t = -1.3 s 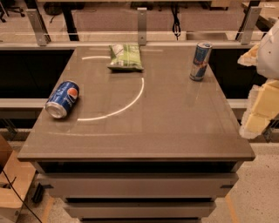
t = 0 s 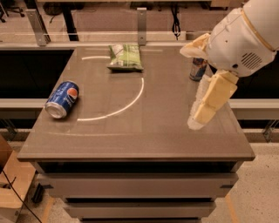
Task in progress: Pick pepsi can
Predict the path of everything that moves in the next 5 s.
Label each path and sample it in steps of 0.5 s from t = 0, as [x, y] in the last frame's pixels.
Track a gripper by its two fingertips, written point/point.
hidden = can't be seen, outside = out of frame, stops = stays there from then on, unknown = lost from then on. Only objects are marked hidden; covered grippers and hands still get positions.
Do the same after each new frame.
robot gripper: [193, 126]/[181, 52] [179, 123]/[171, 51] [153, 118]/[150, 52] [125, 113]/[127, 56] [105, 111]/[109, 63] [99, 113]/[106, 66] [90, 114]/[101, 69] [78, 115]/[93, 70] [63, 115]/[82, 71] [55, 115]/[74, 73] [51, 115]/[70, 77]

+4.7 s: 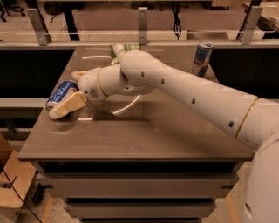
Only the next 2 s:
blue Pepsi can: [62, 99] [62, 98] [61, 98] [61, 89] [62, 77]
robot gripper: [52, 115]/[72, 74] [51, 114]/[69, 79] [50, 112]/[66, 81] [50, 103]/[65, 72] [52, 91]/[68, 58]

